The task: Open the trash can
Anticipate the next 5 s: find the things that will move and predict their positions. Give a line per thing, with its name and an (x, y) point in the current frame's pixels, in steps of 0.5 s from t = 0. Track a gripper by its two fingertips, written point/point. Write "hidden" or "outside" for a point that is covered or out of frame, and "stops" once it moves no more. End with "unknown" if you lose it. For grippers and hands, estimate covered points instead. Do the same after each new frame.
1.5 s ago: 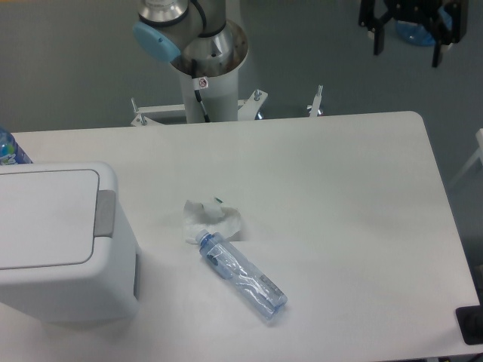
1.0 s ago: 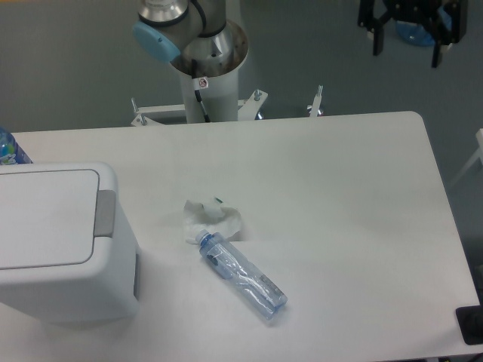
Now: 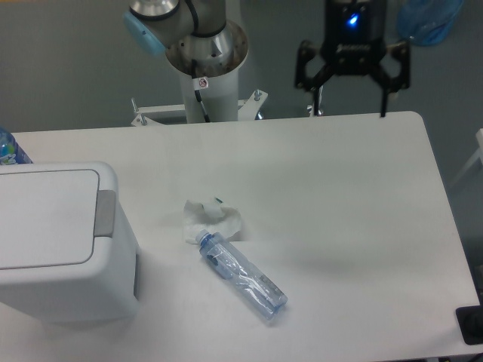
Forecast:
gripper: (375, 116)/(314, 116) (335, 149)/(275, 148) (292, 165)/(232, 164) (246, 186)/(186, 186) (211, 202)/(151, 201) (202, 206)/(142, 205) (187, 209)/(127, 208) (175, 214)/(116, 212) (172, 215)/(112, 213) stops

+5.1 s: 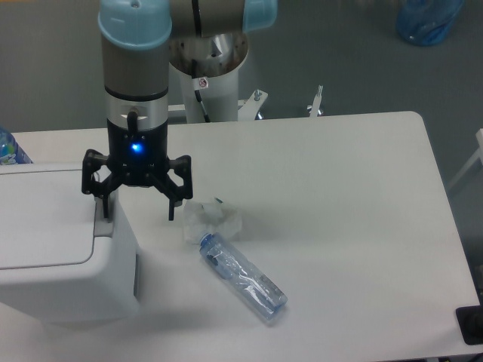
gripper: (170, 218)/(111, 215) (170, 218)/(111, 216) (170, 219)/(111, 216) (170, 220)/(112, 217) (171, 221)/(112, 218) (169, 218)/(109, 215) (203, 207)/(138, 208) (295, 177)/(231, 184) (344, 165)/(281, 172) (361, 161)/(299, 170) (368, 157)/(306, 166)

